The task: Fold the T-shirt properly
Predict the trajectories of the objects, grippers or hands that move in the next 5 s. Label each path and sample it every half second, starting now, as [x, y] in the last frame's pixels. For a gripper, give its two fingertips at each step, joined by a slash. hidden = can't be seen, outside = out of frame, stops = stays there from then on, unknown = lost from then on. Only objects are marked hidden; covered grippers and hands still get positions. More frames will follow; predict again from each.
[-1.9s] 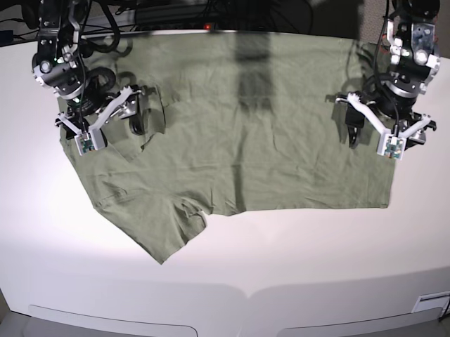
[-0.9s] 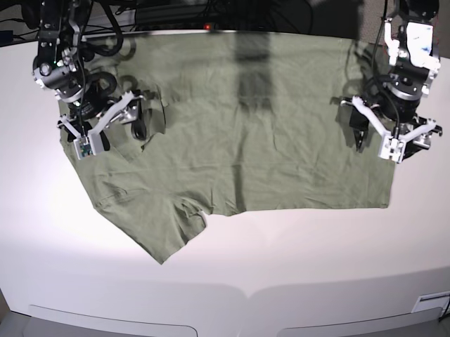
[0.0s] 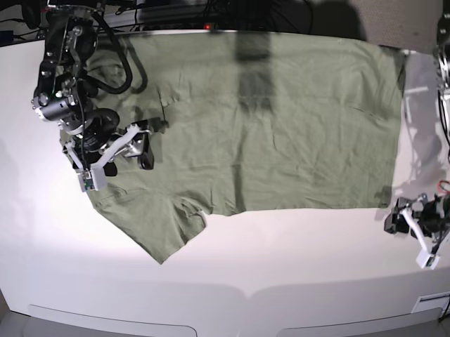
robot's left gripper: [410, 231]/[387, 225] [397, 199]/[377, 200] [384, 200]/[364, 198] [375, 195]/[356, 198] [380, 195]/[361, 199] [389, 188]/[368, 190] [374, 190]/[355, 194] [370, 197]/[368, 197] [368, 199]/[367, 199] [368, 198]/[367, 199] [365, 200]/[363, 200]
robot's right gripper: [153, 169]/[122, 179] [154, 168]/[123, 178] [156, 167]/[125, 177] [156, 167]/[125, 177] [156, 167]/[125, 177] [157, 167]/[127, 177] [157, 167]/[127, 177] [157, 167]/[127, 177] [153, 180]/[121, 190] [109, 211]/[79, 213] [99, 222]/[73, 218]

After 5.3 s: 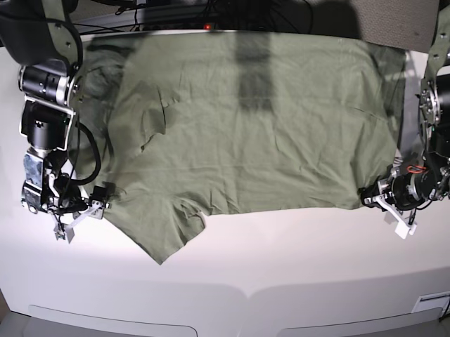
olive green T-shirt: [226, 128] [227, 128] [227, 128] [226, 134] [226, 147] [227, 138] [227, 128] [225, 124] [221, 116] [217, 112] [215, 110]
robot's left gripper: [365, 200]/[363, 200] [365, 200]/[363, 200] [365, 200]/[363, 200] [368, 204]/[367, 204] [370, 221]/[369, 221] [367, 213]/[366, 213] [386, 198]/[385, 198] [380, 191]/[378, 191] [377, 164]/[375, 164] [379, 173]/[377, 172] [369, 150]/[368, 149]
robot's right gripper: [108, 210]/[83, 206] [123, 209]/[100, 206] [116, 204]/[115, 204] [114, 209]/[113, 208] [106, 225]/[105, 225] [104, 207]/[103, 208] [101, 195]/[100, 195] [99, 192]/[97, 193] [99, 164]/[97, 165] [89, 159]/[87, 160] [91, 142]/[89, 143]

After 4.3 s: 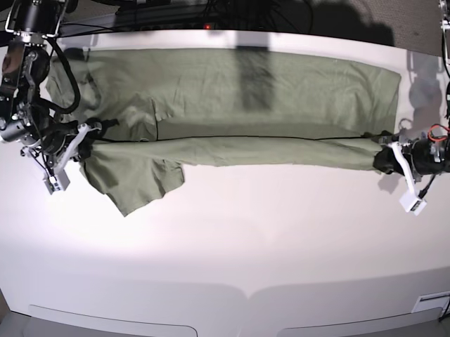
robot's left gripper: [378, 164]/[376, 163] [372, 167]/[370, 167] [370, 133]/[369, 132] [381, 149]/[380, 149] [386, 146]/[375, 141] [390, 147]/[372, 140] [403, 158]/[384, 153] [369, 164]/[349, 161] [364, 149]/[349, 147] [367, 178]/[352, 178] [366, 181]/[352, 182]
robot's right gripper: [90, 160]/[89, 161] [90, 150]/[88, 151] [93, 139]/[92, 139] [84, 138]/[83, 138] [87, 128]/[80, 130] [89, 118]/[72, 125] [52, 135]/[36, 137] [83, 159]/[67, 161] [109, 147]/[94, 148] [107, 184]/[92, 182] [128, 190]/[114, 193]

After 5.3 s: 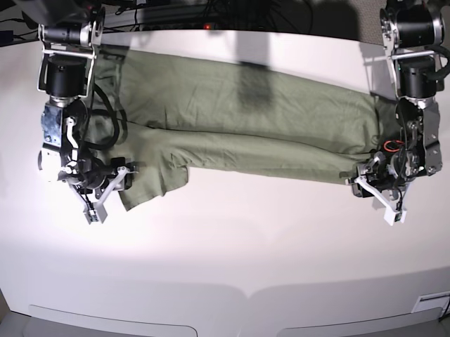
olive green T-shirt: [221, 121] [221, 121] [221, 121] [223, 120] [226, 117] [222, 113] [221, 112] [221, 112] [226, 125] [229, 143] [229, 157]
robot's left gripper: [366, 181]/[352, 182] [366, 181]/[352, 182] [367, 183]/[353, 183] [371, 196]/[356, 195] [375, 213]/[359, 211] [375, 212]/[359, 210] [375, 211]/[359, 209] [370, 198]/[354, 197] [358, 154]/[343, 152] [369, 165]/[355, 163] [369, 181]/[355, 180]
robot's right gripper: [135, 187]/[121, 191] [122, 182]/[117, 182] [125, 180]/[125, 180] [137, 181]/[137, 181] [150, 120]/[150, 120] [132, 49]/[132, 49] [80, 67]/[80, 67] [78, 85]/[77, 86] [100, 102]/[100, 102] [122, 154]/[121, 154] [103, 150]/[102, 150]

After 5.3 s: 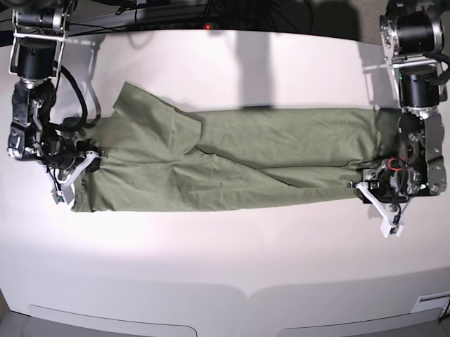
robot's left gripper: [373, 192]/[359, 191] [393, 193]/[380, 191] [381, 189]/[368, 187] [378, 176]/[365, 173] [367, 183]/[367, 183] [377, 179]/[376, 179] [385, 151]/[385, 151] [394, 140]/[378, 133] [404, 160]/[386, 157] [392, 158]/[373, 153] [388, 156]/[369, 152]

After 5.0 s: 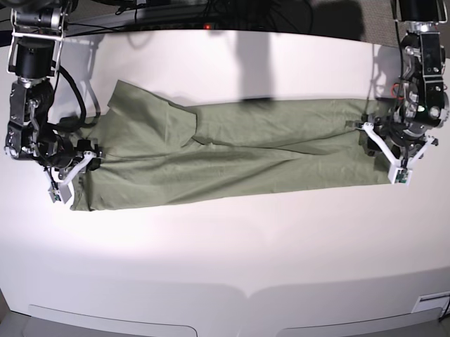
olive green T-shirt: [225, 149] [225, 150] [225, 150] [225, 150] [225, 150] [225, 150] [225, 148] [225, 144] [226, 142] [226, 139] [226, 138]
robot's left gripper: [388, 156]/[369, 152] [375, 153]/[357, 147] [368, 158]/[368, 158] [377, 156]/[377, 156] [393, 136]/[393, 136] [404, 124]/[404, 123] [414, 131]/[398, 128] [415, 139]/[398, 136] [415, 142]/[399, 139] stops
robot's right gripper: [100, 148]/[93, 149] [100, 147]/[93, 148] [99, 147]/[93, 148] [99, 147]/[93, 148] [99, 147]/[93, 148] [99, 147]/[93, 148] [109, 152]/[103, 153] [119, 164]/[106, 169] [148, 100]/[136, 121] [171, 84]/[162, 111] [162, 52]/[157, 80]

